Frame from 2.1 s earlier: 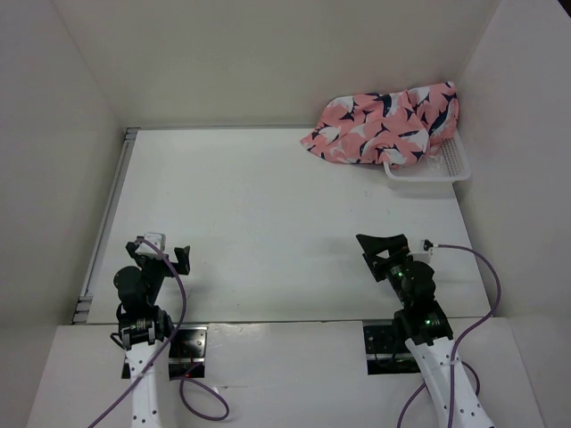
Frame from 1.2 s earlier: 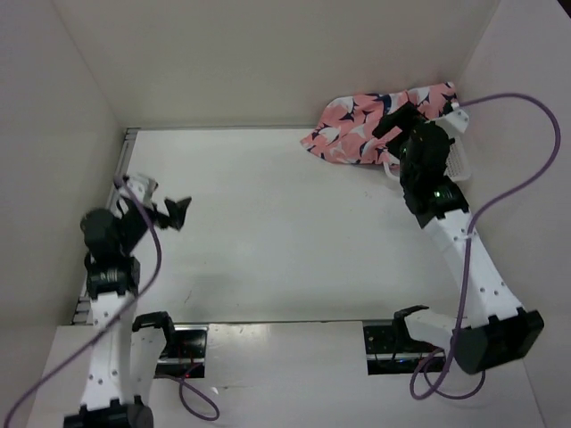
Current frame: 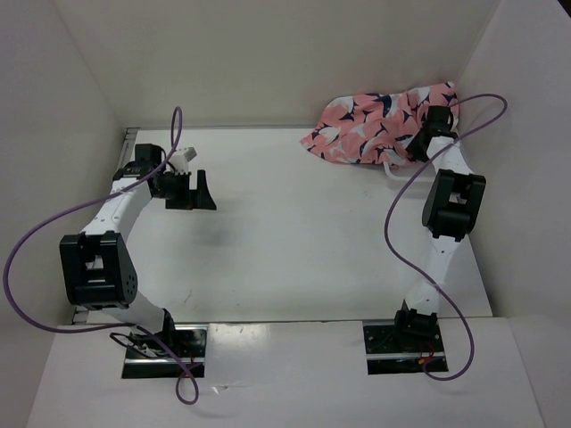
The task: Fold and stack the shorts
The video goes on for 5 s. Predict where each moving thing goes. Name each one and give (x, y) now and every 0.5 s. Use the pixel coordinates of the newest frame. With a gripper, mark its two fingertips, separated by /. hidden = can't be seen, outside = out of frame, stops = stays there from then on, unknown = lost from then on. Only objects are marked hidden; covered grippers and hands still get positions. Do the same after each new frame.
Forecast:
pink shark-print shorts: (384, 128) (382, 126) (333, 141) (240, 185) (251, 209) (255, 212) (255, 212) (261, 215) (273, 220) (278, 220) (283, 199)
robot's left gripper: (194, 207)/(215, 207) (192, 204)/(214, 205) (187, 191)/(210, 194) (158, 184)/(185, 185) (175, 210)/(202, 212) (189, 247)/(214, 251) (186, 249)/(212, 254) (184, 246)/(210, 251) (204, 245)/(228, 255) (226, 268)/(245, 280) (227, 233)/(227, 233)
robot's right gripper: (411, 153)/(416, 156) (420, 122)/(420, 122) (315, 64)/(315, 64) (263, 119)/(263, 119) (305, 192)/(329, 192) (283, 221)/(302, 217) (254, 248)/(268, 239) (283, 224)/(283, 224) (314, 210)/(314, 210) (320, 210)/(320, 210) (337, 191)/(337, 191)

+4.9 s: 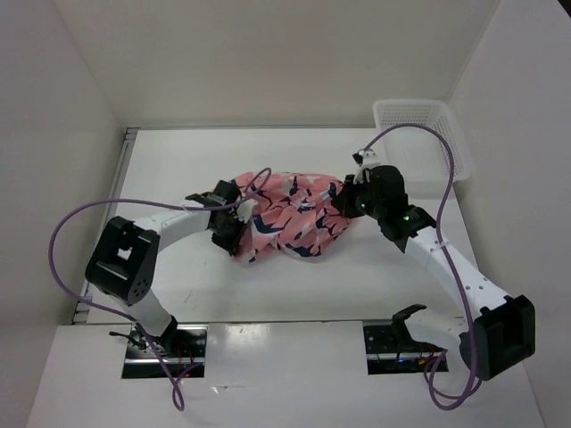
pink shark-print shorts: (287, 212) (269, 168) (268, 188) (268, 204) (269, 205) (269, 206) (264, 185) (259, 153) (260, 205) stops
robot's left gripper: (236, 252)/(236, 252) (175, 118)/(175, 118) (196, 235)/(209, 239) (196, 220)/(211, 221) (195, 223)/(211, 223) (209, 227)/(209, 227) (186, 171)/(186, 171) (168, 137)/(168, 137) (187, 227)/(196, 225) (186, 271)/(199, 268) (201, 274)/(201, 274)
robot's right gripper: (333, 201)/(333, 201) (346, 120)/(346, 120) (322, 197)/(322, 197) (318, 225)/(337, 219) (326, 217)/(346, 221) (329, 225)/(342, 229) (333, 171)/(333, 171) (344, 122)/(344, 122) (326, 183)/(326, 183) (328, 187)/(328, 187) (321, 188)/(342, 192)

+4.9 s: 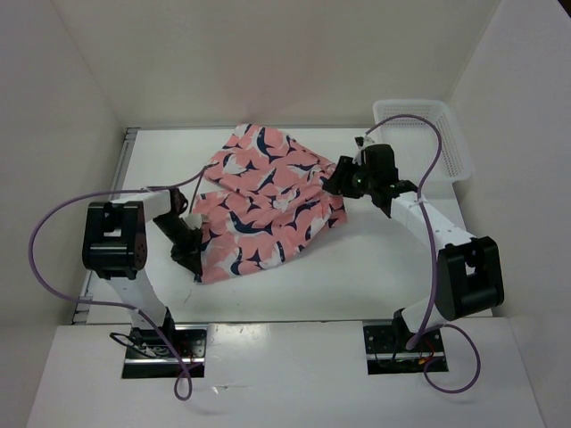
pink shark-print shorts: (262, 205) (265, 204) (264, 205) (261, 204) (264, 211) (264, 220) stops
robot's left gripper: (201, 274)/(201, 274) (185, 255)/(185, 255) (185, 259)/(185, 259) (183, 258)/(183, 258) (171, 265)/(175, 264) (163, 227)/(177, 222) (190, 182)/(206, 181) (203, 187)/(205, 187) (180, 196)/(196, 196) (174, 274)/(192, 271) (169, 283)/(188, 285)
robot's right gripper: (323, 186)/(335, 188) (337, 200)/(359, 208) (328, 247)/(345, 257) (327, 239)/(331, 241) (334, 234)/(338, 237) (331, 223)/(347, 231) (341, 180)/(357, 187) (340, 190)/(357, 195) (345, 197)/(366, 203) (329, 249)/(349, 257) (326, 263)/(346, 272)

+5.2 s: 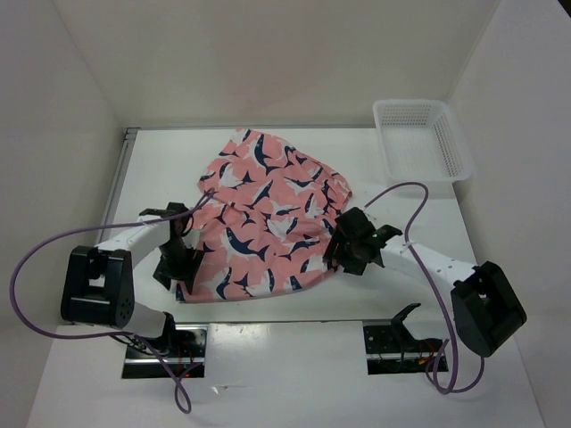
pink shark-print shorts: (264, 224) (265, 222) (270, 203) (270, 189) (269, 177) (270, 180) (270, 180) (268, 183) (262, 194) (260, 207) (260, 207)
robot's left gripper: (170, 289)/(190, 292) (187, 290)/(187, 290) (192, 212)/(192, 212) (207, 120)/(207, 120) (219, 115)/(219, 115) (209, 123)/(232, 127) (191, 176)/(213, 175) (206, 190)/(206, 190) (193, 224)/(193, 224) (171, 223)/(187, 218) (188, 174)/(202, 171)
robot's right gripper: (325, 260)/(344, 269) (331, 264)/(335, 266) (322, 250)/(322, 250) (334, 200)/(334, 200) (341, 182)/(344, 186) (358, 153)/(368, 162) (314, 227)/(333, 238) (316, 228)/(317, 229) (326, 232)/(326, 232) (335, 225)/(351, 233) (328, 191)/(347, 200)

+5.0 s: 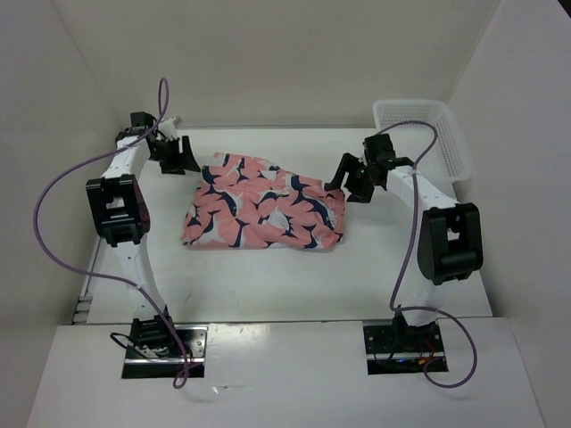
pink shark-print shorts: (260, 207) (260, 207) (261, 207) (262, 208) (266, 201) (272, 188) (276, 185) (276, 185) (275, 187) (272, 209) (269, 229)
robot's left gripper: (186, 172)/(201, 170) (196, 177)/(209, 175) (203, 183)/(205, 182) (206, 187)/(206, 187) (201, 146)/(201, 146) (214, 140)/(214, 140) (205, 135)/(222, 136) (191, 193)/(210, 191) (202, 204)/(207, 203) (199, 229)/(199, 229) (178, 235)/(193, 231)
robot's right gripper: (329, 189)/(347, 199) (327, 190)/(345, 200) (328, 190)/(343, 198) (334, 192)/(336, 193) (347, 181)/(347, 181) (349, 176)/(350, 177) (354, 159)/(372, 175) (340, 207)/(360, 222) (335, 217)/(338, 220) (340, 228)/(340, 228) (338, 224)/(363, 239)

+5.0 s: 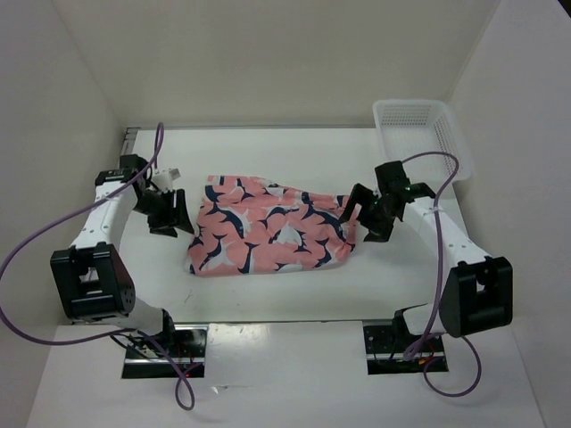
pink shark-print shorts: (269, 229) (269, 229) (269, 229) (268, 227) (268, 222) (267, 211) (269, 215) (269, 215) (269, 215) (272, 215) (275, 215)
robot's left gripper: (178, 235)/(193, 231) (191, 192)/(205, 189) (200, 194)/(211, 192) (209, 195)/(209, 195) (207, 169)/(207, 169) (211, 168)/(215, 168) (197, 167)/(212, 167) (197, 214)/(212, 212) (194, 214)/(210, 212) (232, 195)/(248, 199) (268, 217)/(283, 224)
robot's right gripper: (338, 224)/(363, 238) (334, 192)/(359, 203) (330, 198)/(351, 207) (338, 200)/(341, 202) (345, 203)/(345, 203) (343, 192)/(357, 199) (350, 225)/(365, 237) (330, 238)/(345, 251) (335, 241)/(337, 243) (342, 230)/(342, 230) (346, 217)/(346, 217)

